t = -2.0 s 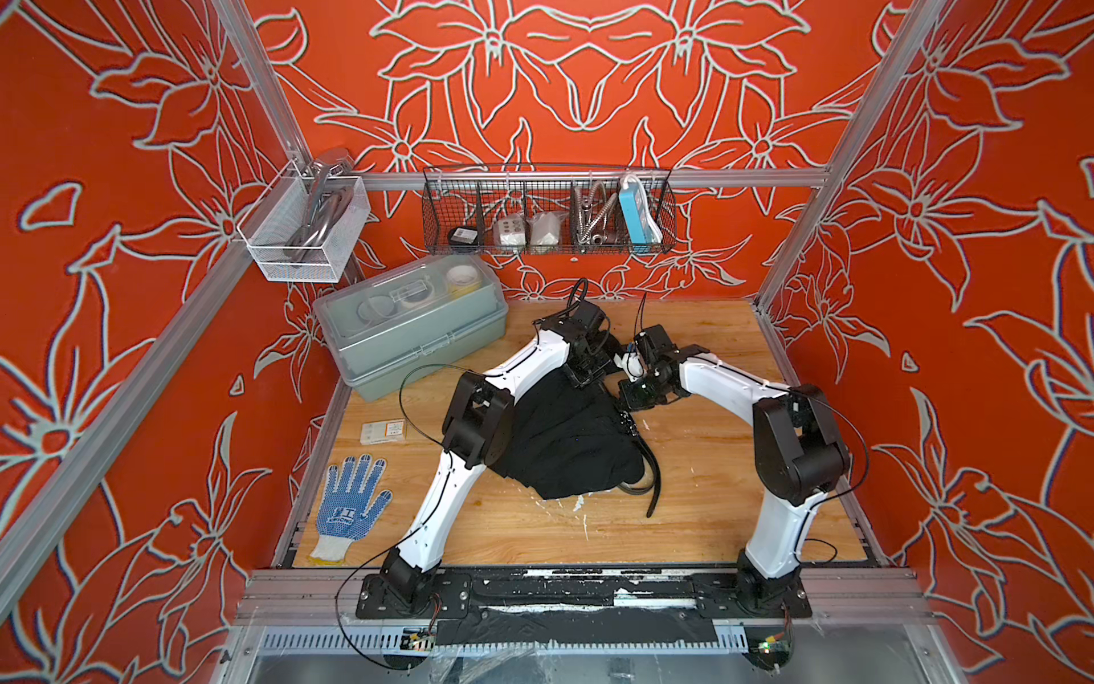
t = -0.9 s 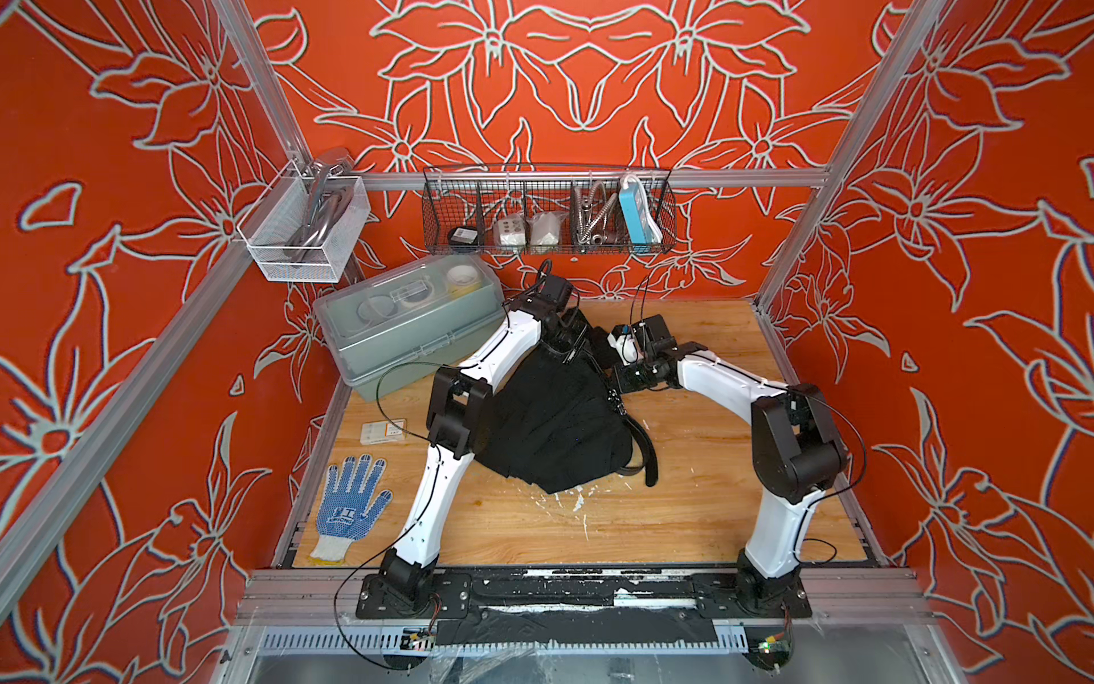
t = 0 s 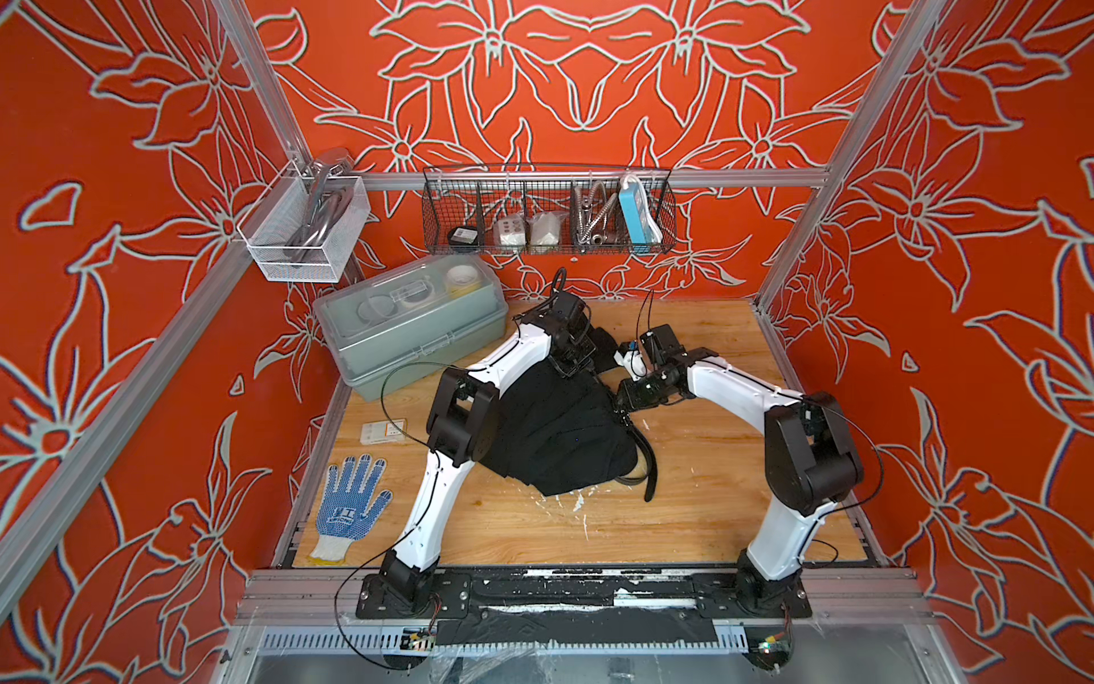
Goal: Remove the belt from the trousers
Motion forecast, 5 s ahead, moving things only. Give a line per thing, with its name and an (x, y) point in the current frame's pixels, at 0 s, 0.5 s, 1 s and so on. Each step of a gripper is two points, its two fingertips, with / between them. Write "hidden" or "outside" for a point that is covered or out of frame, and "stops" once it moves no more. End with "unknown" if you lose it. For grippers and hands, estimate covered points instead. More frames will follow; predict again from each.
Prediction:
left gripper: (571, 374)/(579, 369) (571, 374)/(579, 369) (571, 374)/(579, 369) (571, 373)/(580, 368) (572, 368)/(582, 363) (570, 340)/(584, 327) (575, 314)/(595, 291) (582, 358)/(600, 347) (584, 374)/(601, 367) (585, 381)/(600, 376) (581, 387)/(596, 380)

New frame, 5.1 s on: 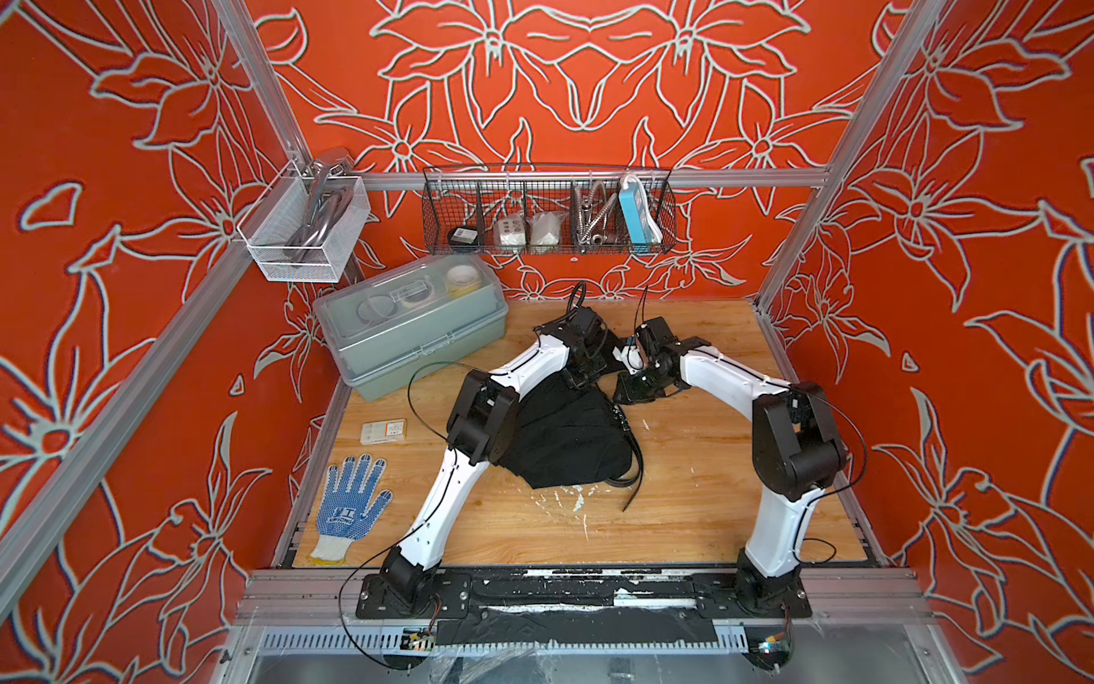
black belt: (622, 443) (622, 443) (622, 443) (622, 443) (622, 441) (620, 429) (588, 390) (542, 345) (546, 344) (575, 357) (561, 347)
black trousers: (561, 421) (561, 421) (561, 421) (561, 421) (559, 419) (553, 415) (543, 409) (533, 409) (537, 413) (547, 414) (554, 416)
left gripper: (579, 388)/(595, 381) (579, 388)/(591, 383) (581, 388)/(590, 382) (581, 386)/(590, 381) (581, 381)/(589, 375) (573, 368)/(582, 363) (537, 339)/(545, 332) (486, 304)/(493, 294) (491, 326)/(501, 313) (537, 390)/(558, 379) (549, 436)/(576, 441)
right gripper: (614, 397)/(621, 404) (614, 397)/(621, 404) (611, 399)/(618, 406) (610, 400)/(617, 407) (609, 398)/(615, 405) (610, 391)/(617, 398) (608, 384)/(615, 391) (611, 392)/(618, 399) (623, 388)/(630, 393) (629, 357)/(638, 361) (634, 334)/(649, 341)

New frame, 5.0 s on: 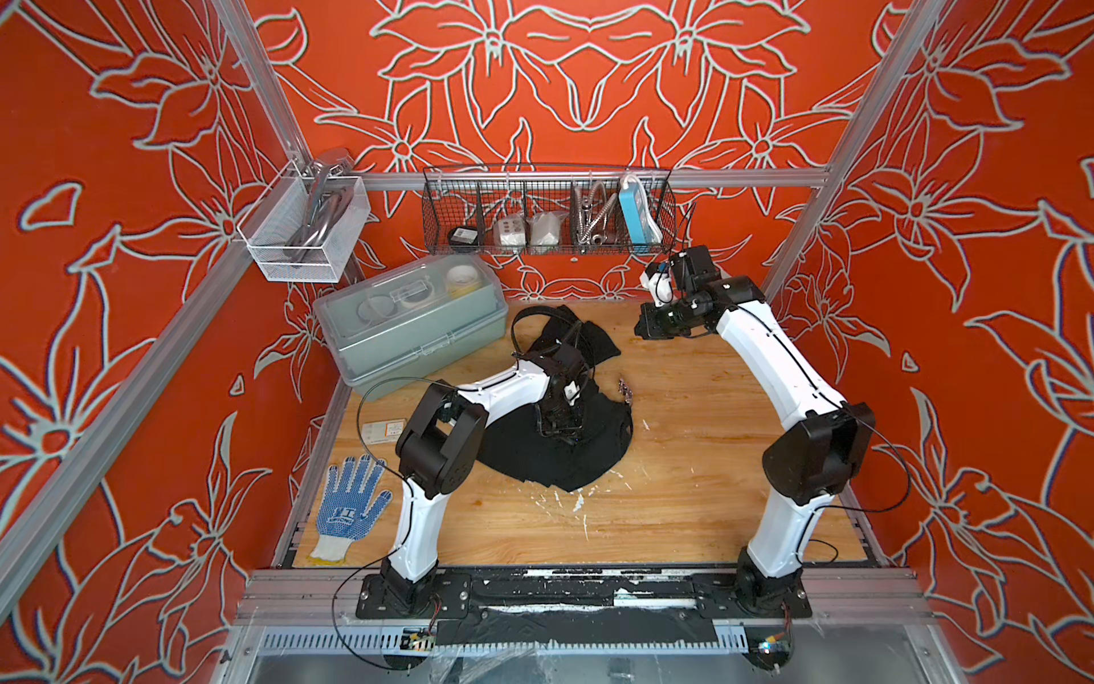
black belt: (561, 347) (561, 347) (559, 345) (592, 335) (655, 315) (722, 338) (803, 313) (749, 367) (700, 410) (708, 396) (706, 386)
black trousers: (554, 416) (554, 416) (554, 416) (569, 404) (597, 381) (591, 381) (568, 380) (556, 380) stops
left gripper: (549, 436)/(576, 441) (549, 436)/(576, 441) (549, 436)/(576, 441) (553, 433)/(580, 435) (561, 427)/(588, 422) (556, 426)/(583, 419) (533, 422)/(561, 414) (521, 419)/(548, 410) stops
right gripper: (634, 330)/(650, 337) (624, 393)/(639, 398) (612, 392)/(627, 395) (656, 359)/(666, 364) (738, 292)/(745, 299) (863, 268)/(870, 277) (952, 225)/(957, 236) (830, 295)/(836, 303) (713, 381)/(721, 387) (697, 369)/(707, 375) (663, 337)/(678, 346)

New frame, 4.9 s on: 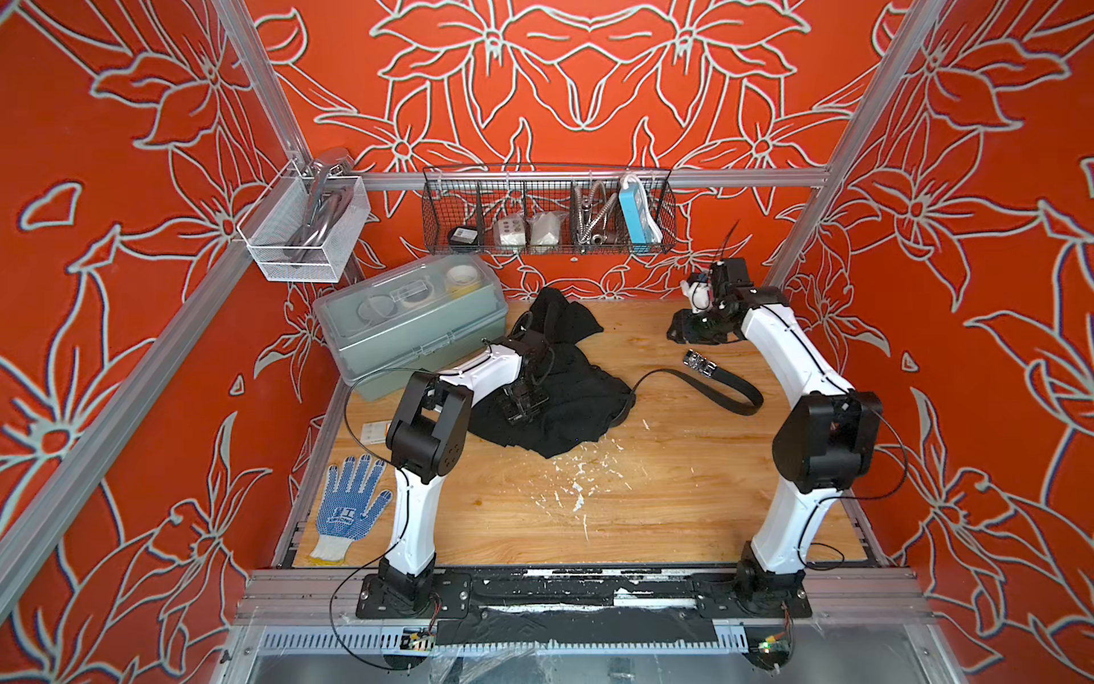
black belt: (706, 386) (703, 384) (702, 381) (695, 370) (682, 345) (708, 333) (762, 335) (799, 310) (833, 316) (734, 358) (681, 391)
right gripper: (667, 333)/(682, 342) (636, 362)/(651, 369) (625, 377)/(637, 383) (629, 369)/(639, 374) (642, 333)/(649, 340) (709, 302)/(716, 310) (791, 287)/(798, 296) (850, 251)/(857, 261) (885, 217)/(892, 228) (769, 268)/(776, 279) (687, 320)/(696, 328)

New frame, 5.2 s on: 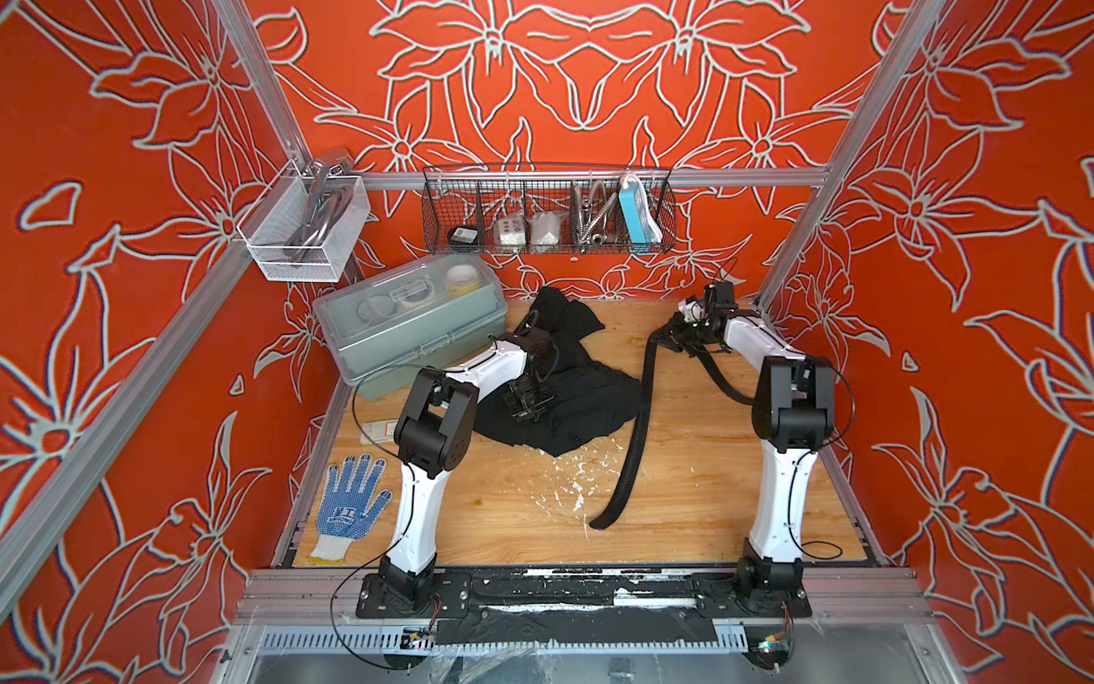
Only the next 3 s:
left gripper: (520, 419)/(547, 410) (514, 397)/(545, 389) (495, 387)/(523, 380) (466, 397)/(486, 392) (449, 409)/(463, 405) (452, 423)/(467, 419) (453, 421)/(468, 417)
right gripper: (663, 337)/(672, 344) (645, 323)/(661, 335) (652, 340)/(668, 356) (681, 388)/(688, 407) (694, 413)/(696, 435) (691, 406)/(691, 429) (692, 402)/(692, 426)

